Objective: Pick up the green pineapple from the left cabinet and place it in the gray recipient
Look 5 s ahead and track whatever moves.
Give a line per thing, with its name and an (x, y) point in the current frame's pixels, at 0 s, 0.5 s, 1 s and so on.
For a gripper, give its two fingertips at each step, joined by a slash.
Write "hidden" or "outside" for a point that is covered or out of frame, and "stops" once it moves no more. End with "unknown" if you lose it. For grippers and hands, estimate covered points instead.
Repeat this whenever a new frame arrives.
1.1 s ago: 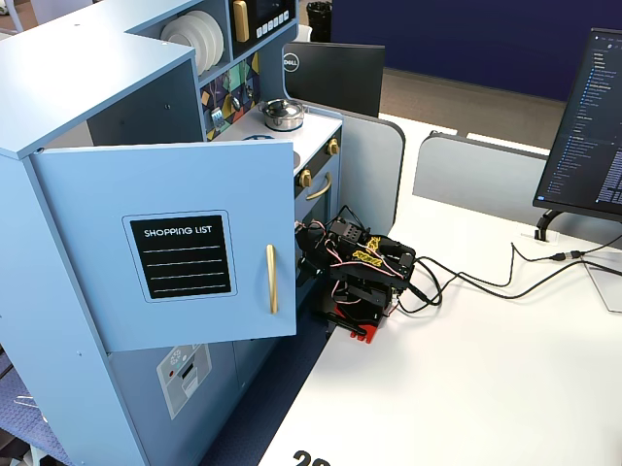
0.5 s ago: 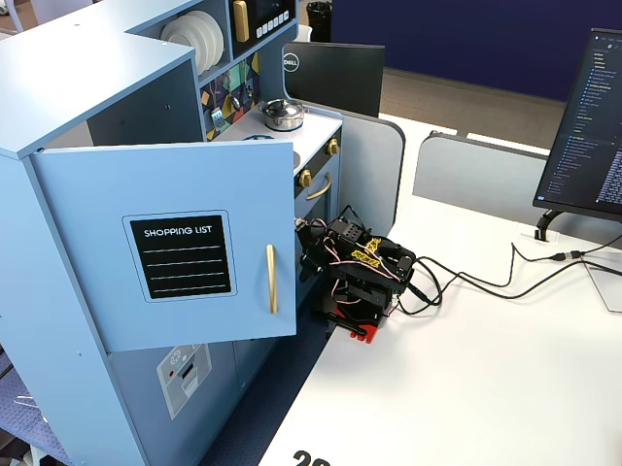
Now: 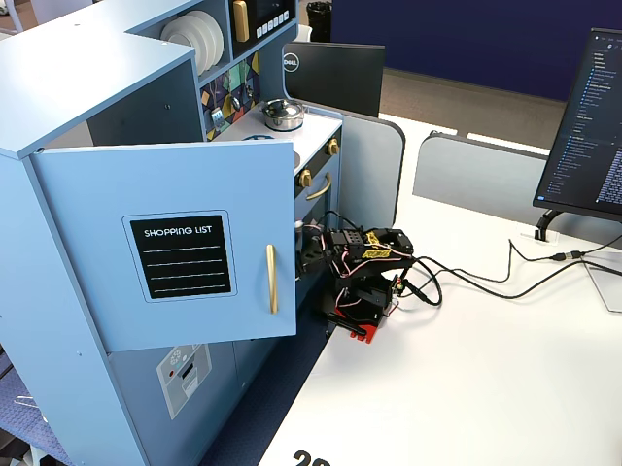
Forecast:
black robot gripper: (257, 276)/(256, 271) (244, 266)/(242, 251) (225, 268)/(222, 248) (207, 270)/(203, 248) (193, 271)/(190, 254) (201, 259)/(200, 248) (238, 233)/(239, 222) (255, 181)/(260, 171) (231, 163)/(239, 153) (220, 172)/(230, 157) (245, 199)/(256, 184)

